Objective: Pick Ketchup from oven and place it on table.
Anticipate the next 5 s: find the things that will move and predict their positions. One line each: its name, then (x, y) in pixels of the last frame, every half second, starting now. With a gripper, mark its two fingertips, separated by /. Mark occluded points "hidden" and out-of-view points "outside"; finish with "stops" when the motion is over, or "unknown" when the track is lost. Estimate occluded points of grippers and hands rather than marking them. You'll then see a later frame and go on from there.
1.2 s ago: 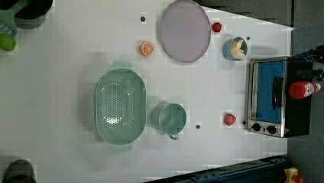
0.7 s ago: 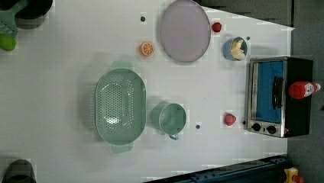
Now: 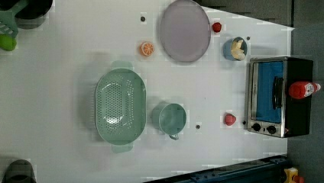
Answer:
red ketchup bottle: (303, 89) (303, 89) (303, 89) (306, 89) (309, 88) (313, 87) (319, 83) (320, 73) (286, 78) (250, 84) (224, 89)
black robot gripper: outside outside (310, 82)/(311, 105) (310, 81)/(311, 102) (311, 80)/(312, 99) (312, 78)/(313, 96) (317, 78)/(318, 95) outside outside outside (213, 93)/(227, 104)

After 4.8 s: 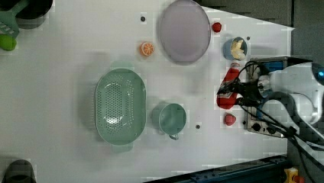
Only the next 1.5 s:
red ketchup bottle: (228, 88) (217, 92) (212, 94) (212, 94)
black robot gripper: (218, 93)/(231, 103) (208, 93)/(222, 105) (213, 90)/(228, 105) outside

